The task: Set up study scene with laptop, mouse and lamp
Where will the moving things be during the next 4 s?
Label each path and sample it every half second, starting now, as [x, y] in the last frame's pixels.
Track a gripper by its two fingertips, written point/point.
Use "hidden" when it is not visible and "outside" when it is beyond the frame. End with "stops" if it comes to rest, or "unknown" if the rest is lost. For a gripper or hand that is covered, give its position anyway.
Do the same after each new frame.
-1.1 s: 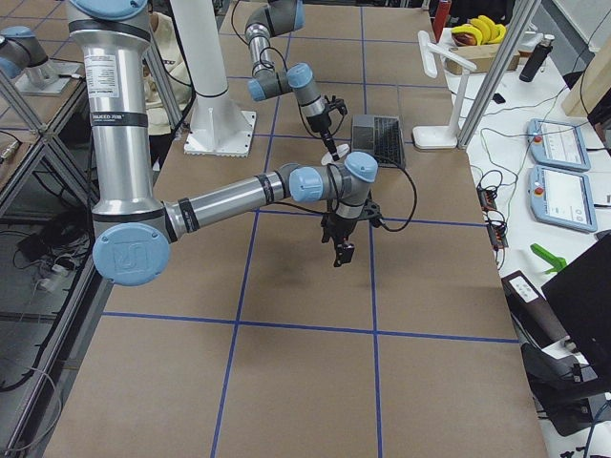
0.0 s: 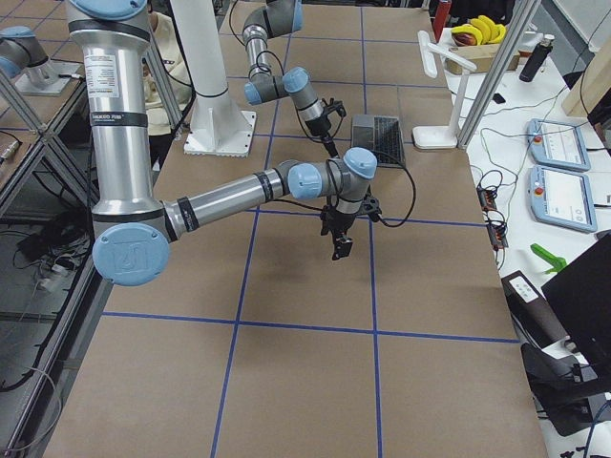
robot's left gripper: [336, 155]/[340, 163] [333, 141]/[335, 148] [331, 104]/[332, 112] [349, 76]/[349, 85] [359, 48]/[359, 58] [362, 24]/[360, 34] [365, 6]/[362, 15] outside/[362, 3] outside
robot's right gripper: [324, 237]/[335, 260] [325, 237]/[336, 260] [329, 239]/[339, 263] [333, 243]/[341, 268] [333, 244]/[341, 269] [332, 249]/[340, 274] [337, 267]/[347, 293] [339, 292]/[351, 321] [332, 311]/[343, 343]

